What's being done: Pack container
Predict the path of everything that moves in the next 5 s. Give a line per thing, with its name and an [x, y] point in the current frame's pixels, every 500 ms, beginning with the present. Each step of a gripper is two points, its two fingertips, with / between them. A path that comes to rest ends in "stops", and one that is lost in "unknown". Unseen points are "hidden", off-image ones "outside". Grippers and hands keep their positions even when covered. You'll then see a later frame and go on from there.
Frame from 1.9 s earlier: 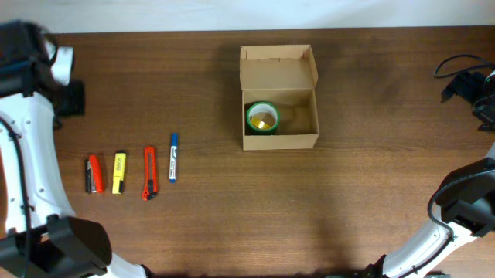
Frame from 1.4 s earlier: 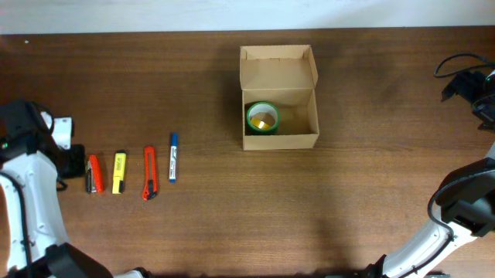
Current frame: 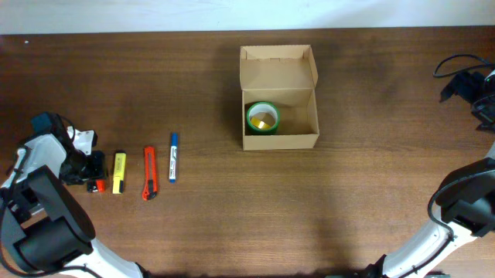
red and black stapler: [95, 173] [93, 170] [81, 128] [157, 54] [246, 51] [292, 60] [283, 92] [288, 102] [294, 105] [298, 110] [302, 114]
robot's left gripper: [91, 179]/[108, 176] [95, 177]/[102, 175] [78, 128]/[85, 128] [150, 44]/[158, 49] [251, 53]/[256, 59] [287, 63]/[294, 67] [278, 93]/[285, 93] [285, 102]/[293, 102] [292, 103]/[299, 103] [298, 109]/[306, 109] [301, 113]/[309, 112]

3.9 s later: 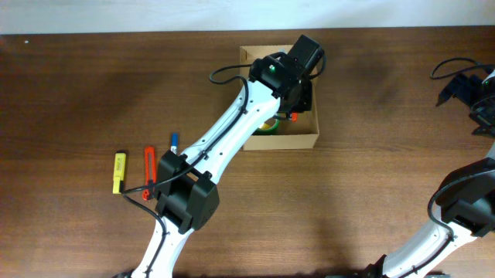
red and black stapler: [293, 104] [297, 109] [302, 113] [303, 117] [302, 120] [302, 120] [301, 122] [298, 124] stops
robot's left gripper: [290, 103]/[298, 103] [297, 109]/[304, 109] [301, 112]/[308, 112] [300, 121]/[307, 121] [300, 122]/[307, 121] [298, 123]/[305, 122] [295, 124]/[302, 123] [291, 124]/[307, 122] [294, 118]/[294, 118] [230, 66]/[230, 66] [98, 80]/[98, 80]

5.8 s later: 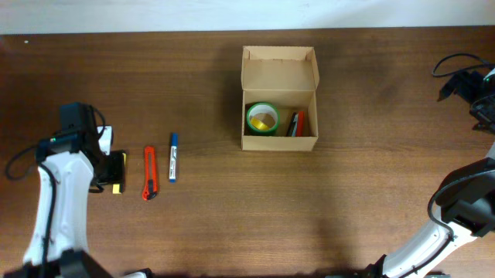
yellow highlighter: [119, 172] [119, 172] [119, 172] [119, 172] [119, 172] [119, 172] [120, 171] [106, 137] [127, 32] [222, 16] [290, 56]
robot's left gripper: [95, 180]/[119, 178] [97, 189]/[130, 188] [92, 181]/[125, 182] [92, 175]/[125, 175] [107, 175]/[135, 170] [107, 177]/[134, 173] [120, 171]/[124, 171] [106, 131]/[110, 131] [118, 23]/[122, 24] [235, 19]/[238, 21] [289, 57]/[292, 59]

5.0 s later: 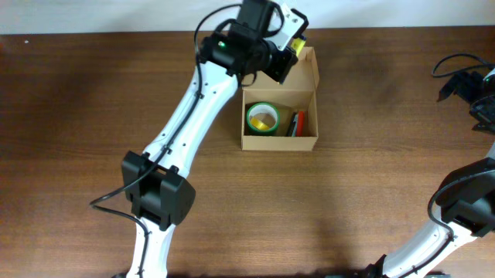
yellow highlighter: [290, 56] [278, 82] [283, 94] [288, 105] [295, 112] [297, 118] [300, 121] [301, 124] [301, 127] stops
robot's left gripper: [289, 57]/[292, 59] [278, 77]/[281, 77] [281, 104]/[285, 104] [290, 97]/[294, 97] [296, 106]/[299, 107] [297, 116]/[300, 116] [299, 118]/[302, 118] [305, 122]/[308, 123] [303, 125]/[306, 125] [299, 125]/[303, 125] [299, 127]/[303, 127]

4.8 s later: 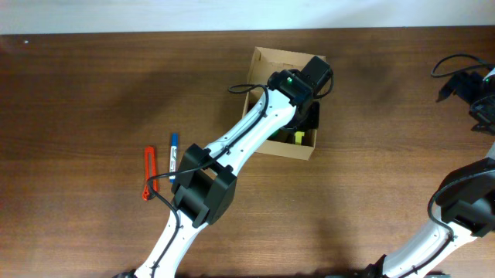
robot's left gripper: [299, 125]/[303, 125] [296, 130]/[301, 130] [293, 129]/[302, 130] [296, 113]/[296, 113] [238, 75]/[239, 75] [54, 79]/[75, 73] [108, 154]/[139, 149] [132, 166]/[155, 163] [137, 172]/[160, 168] [140, 176]/[163, 173] [147, 173]/[152, 172]

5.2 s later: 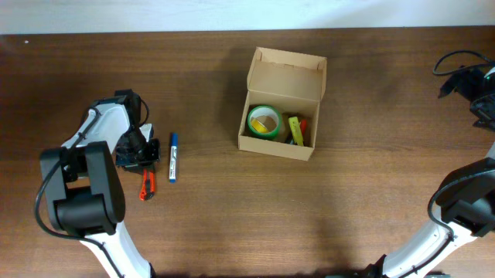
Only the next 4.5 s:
orange utility knife: [148, 174] [130, 120] [144, 39] hidden hidden hidden hidden hidden [282, 139] [281, 142]
robot's left gripper: [147, 173]/[152, 172] [128, 113]/[134, 113] [150, 30]/[156, 33] [259, 39]/[262, 45] [288, 93]/[288, 99] [281, 113]/[281, 118] [280, 118]/[280, 124] [278, 134]/[278, 139] [280, 138]/[281, 143] [279, 142]/[279, 150]

